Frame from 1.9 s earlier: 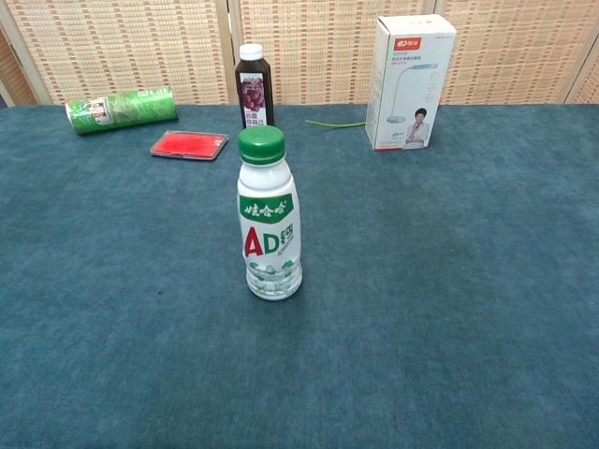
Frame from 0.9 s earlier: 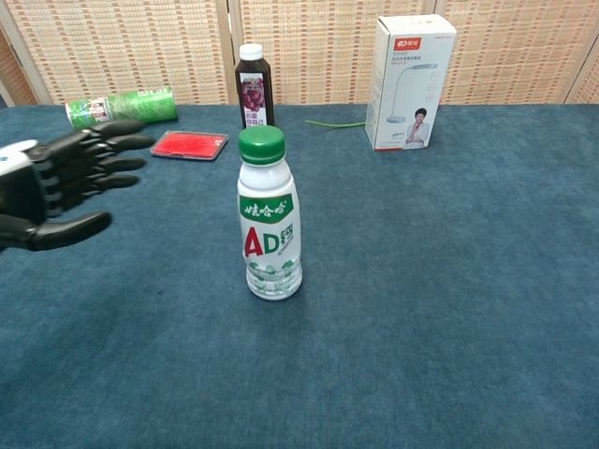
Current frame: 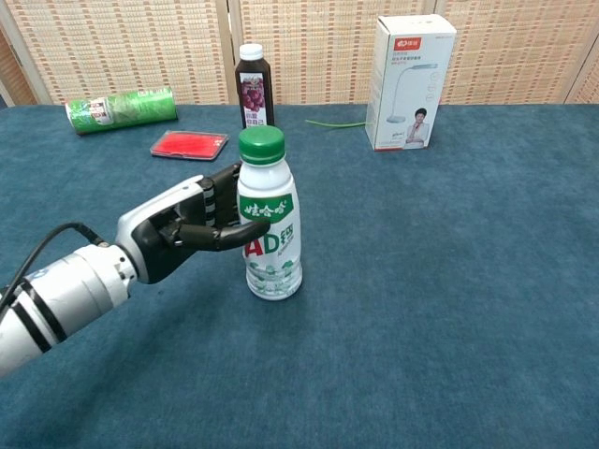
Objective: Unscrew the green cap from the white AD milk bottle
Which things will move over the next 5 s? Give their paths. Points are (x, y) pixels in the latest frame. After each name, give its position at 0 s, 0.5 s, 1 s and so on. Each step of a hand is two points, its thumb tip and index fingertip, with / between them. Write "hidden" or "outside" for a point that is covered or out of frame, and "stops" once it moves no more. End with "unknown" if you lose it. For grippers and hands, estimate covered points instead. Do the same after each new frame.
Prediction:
white AD milk bottle: (270, 226) (270, 226) (276, 227) (278, 233) (283, 237) (287, 237) (286, 236) (287, 237) (288, 239) (293, 238) (283, 235)
green bottle cap: (261, 144) (262, 143) (272, 144) (272, 150) (281, 153) (290, 152) (288, 151) (290, 153) (288, 158) (291, 159) (271, 156)
left robot hand: (269, 224)/(276, 159) (283, 218)/(287, 160) (306, 223)/(307, 161) (317, 224)/(315, 194) (326, 227)/(323, 215) (327, 228)/(327, 216) (325, 228)/(325, 216) (328, 231)/(326, 219) (331, 235)/(328, 223) (336, 238)/(331, 224) (325, 236)/(320, 222)
right robot hand: outside outside outside outside (532, 141)/(456, 62) (452, 179)/(375, 128) (415, 192)/(341, 144) (381, 196)/(314, 148) (354, 197)/(292, 154) (337, 197)/(260, 150) (355, 157)/(285, 102)

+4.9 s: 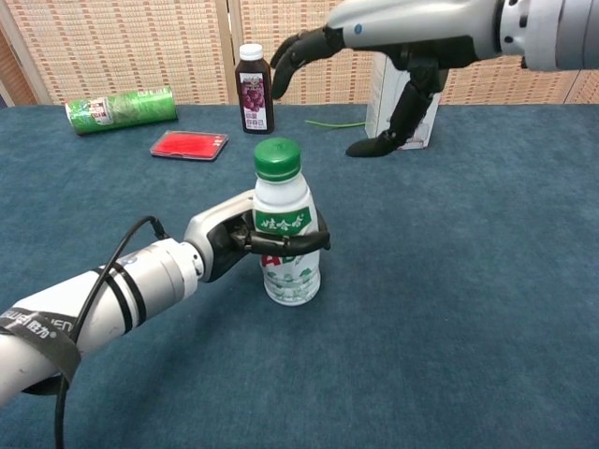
white AD milk bottle: (286, 237) (270, 229) (282, 229) (286, 230) stops
green bottle cap: (277, 157) (247, 150) (271, 146) (282, 148) (286, 145) stops
left robot hand: (328, 238)/(324, 224) (310, 230)/(304, 218) (321, 230)/(315, 218) (327, 233)/(320, 221) (328, 234)/(322, 221) stops
right robot hand: (347, 152)/(276, 97) (387, 173)/(318, 123) (365, 181)/(295, 130) (351, 180)/(296, 138) (358, 169)/(296, 120) (362, 165)/(294, 111) (352, 179)/(281, 125) (340, 171)/(268, 115) (355, 171)/(292, 122) (344, 180)/(282, 134) (325, 171)/(270, 131)

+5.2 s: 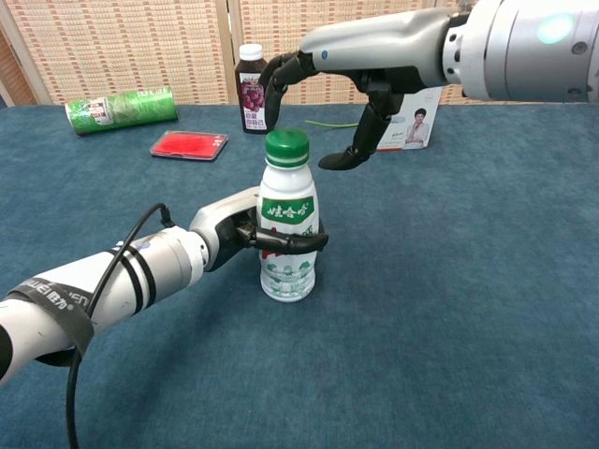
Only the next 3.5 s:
white AD milk bottle: (287, 229) (289, 230) (287, 226) (277, 221) (276, 218) stops
green bottle cap: (287, 144) (290, 145) (297, 129) (375, 128) (426, 181) (436, 248) (434, 262) (433, 262)
left robot hand: (328, 238)/(321, 224) (328, 239)/(323, 224) (325, 237)/(320, 224) (316, 233)/(311, 211) (313, 232)/(311, 182) (305, 228)/(300, 173) (309, 225)/(306, 155) (249, 219)/(266, 137)
right robot hand: (320, 165)/(270, 129) (307, 155)/(274, 134) (311, 140)/(282, 115) (387, 139)/(361, 116) (441, 160)/(405, 127) (454, 151)/(397, 87) (463, 141)/(400, 67) (500, 123)/(434, 44)

